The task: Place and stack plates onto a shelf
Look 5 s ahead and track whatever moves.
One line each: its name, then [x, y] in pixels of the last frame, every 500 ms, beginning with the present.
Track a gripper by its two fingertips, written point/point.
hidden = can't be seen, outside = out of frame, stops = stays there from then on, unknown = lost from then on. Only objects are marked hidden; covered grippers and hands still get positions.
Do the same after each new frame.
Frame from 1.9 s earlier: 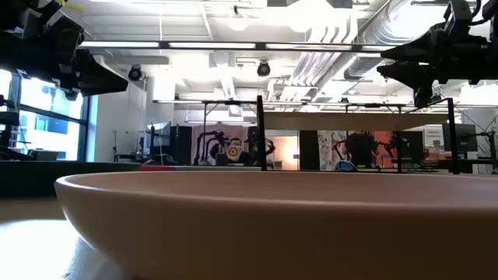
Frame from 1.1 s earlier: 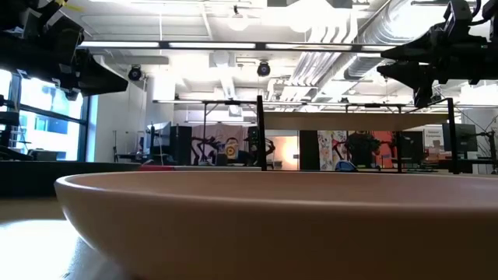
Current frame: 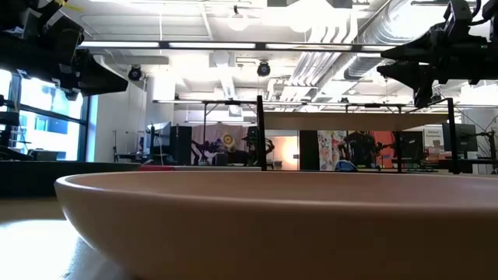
robot's left gripper: [126, 88]/[128, 84] [126, 88]/[128, 85] [126, 88]/[128, 84] [126, 89]/[128, 83] [127, 83]/[129, 77] [117, 22]/[117, 13] outside outside outside [162, 11]/[164, 3] [163, 13]/[165, 4]
robot's right gripper: [380, 57]/[377, 69] [380, 57]/[377, 69] [380, 57]/[378, 69] [380, 58]/[377, 69] [379, 59]/[377, 70] [395, 8]/[389, 21] outside outside [383, 35]/[388, 49] [409, 79]/[418, 88] [422, 111]/[429, 117]

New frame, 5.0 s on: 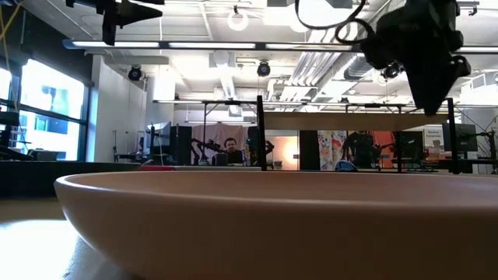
pink plate: hidden hidden hidden hidden [456, 154] [430, 94] [379, 70] [359, 64] [360, 68] [380, 85] [388, 99]
robot's left gripper: [163, 13]/[165, 4] [164, 14]/[165, 5] [164, 14]/[165, 4] [163, 18]/[165, 9] [164, 20]/[165, 11] [163, 24]/[164, 15] [160, 35]/[162, 28] stops
robot's right gripper: [422, 111]/[429, 117] [445, 164]/[450, 163] [454, 194]/[458, 189] [457, 197]/[458, 196] [443, 164]/[443, 164] [411, 68]/[411, 68] [361, 39]/[361, 39] [341, 46]/[341, 46] [351, 53]/[351, 53] [380, 76]/[380, 76] [388, 95]/[388, 95]

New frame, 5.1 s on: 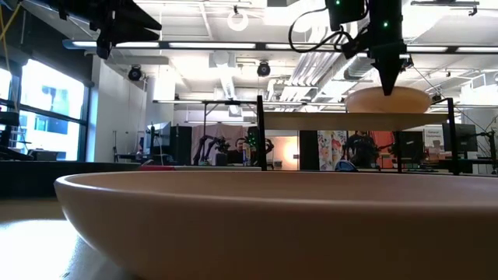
pink plate: [388, 102] [381, 104] [382, 109] stops
robot's left gripper: [160, 36]/[162, 29] [160, 36]/[162, 29] [160, 36]/[162, 29] [160, 36]/[162, 28] [161, 27]/[161, 17] [162, 62]/[163, 50] [135, 87]/[138, 72] [144, 6]/outside [119, 63]/[126, 52] [106, 121]/[113, 115] [98, 148]/[106, 145]
robot's right gripper: [387, 95]/[387, 95] [379, 99]/[379, 99] [380, 99]/[380, 98] [378, 72]/[379, 73] [395, 39]/[397, 42] [397, 3]/[400, 9] [390, 7]/[393, 12] stops

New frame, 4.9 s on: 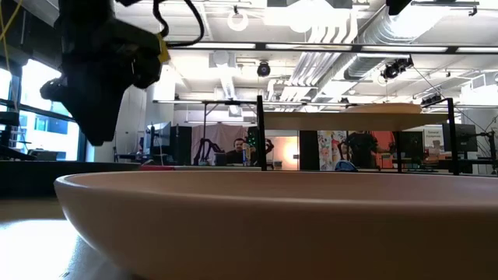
black plate: [54, 180] [54, 180] [54, 180] [60, 172] [95, 142] [150, 99] [200, 74] [228, 67] [237, 66] [241, 63] [244, 59]
robot's left gripper: [99, 145]/[106, 141] [93, 165]/[100, 162] [87, 179]/[93, 178] [86, 177]/[87, 177] [90, 114]/[90, 113] [121, 76]/[120, 76] [156, 66]/[156, 66] [174, 71]/[173, 71] [186, 68]/[186, 68] [179, 70]/[179, 70] [194, 64]/[194, 64]
robot's right gripper: [392, 9]/[394, 15] [393, 10]/[395, 15] [393, 10]/[395, 15] [393, 9]/[395, 15] [382, 14]/[385, 19] [361, 23]/[364, 27] [330, 35]/[337, 42] [312, 45]/[322, 52] [298, 52]/[308, 59] [295, 49]/[305, 57] [293, 48]/[303, 56]

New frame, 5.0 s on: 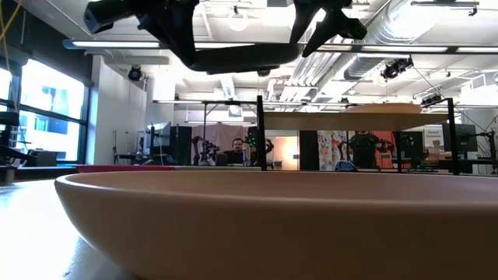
black plate: [244, 59] [246, 57] [248, 54] [250, 53] [252, 55] [254, 59] [268, 60] [329, 60] [382, 67] [424, 103] [452, 135]
robot's left gripper: [194, 64]/[194, 64] [197, 61]/[197, 61] [198, 61]/[197, 61] [203, 59]/[202, 60] [201, 64]/[200, 65] [205, 67]/[203, 68] [206, 68]/[198, 69] [221, 33]/[215, 32] [211, 38]/[205, 37] stops
robot's right gripper: [293, 48]/[303, 56] [294, 49]/[302, 55] [298, 52]/[298, 52] [299, 52]/[299, 52] [300, 53]/[300, 53] [301, 55]/[301, 55] [306, 57]/[306, 57] [349, 60]/[349, 60] [413, 42]/[413, 42] [466, 88]/[466, 88] outside

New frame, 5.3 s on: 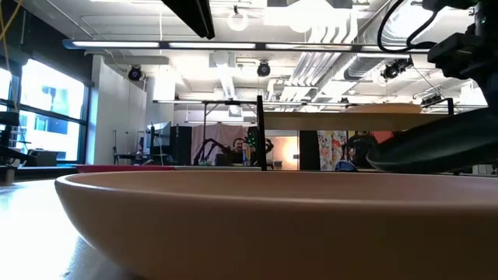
black plate: [457, 141] [462, 153] [462, 159] [460, 170] [458, 181] stops
robot's left gripper: [212, 38]/[206, 37] [213, 38]/[206, 37] [213, 38]/[206, 37] [213, 39]/[207, 38] [222, 64]/[215, 62] [236, 100]/[222, 105] [248, 158]/[233, 166] [248, 169]/[232, 176] [248, 169]/[233, 176] [242, 182]/[230, 189] [239, 183]/[238, 184]
robot's right gripper: outside outside outside outside [412, 94]/[418, 98] [394, 85]/[399, 91] stops

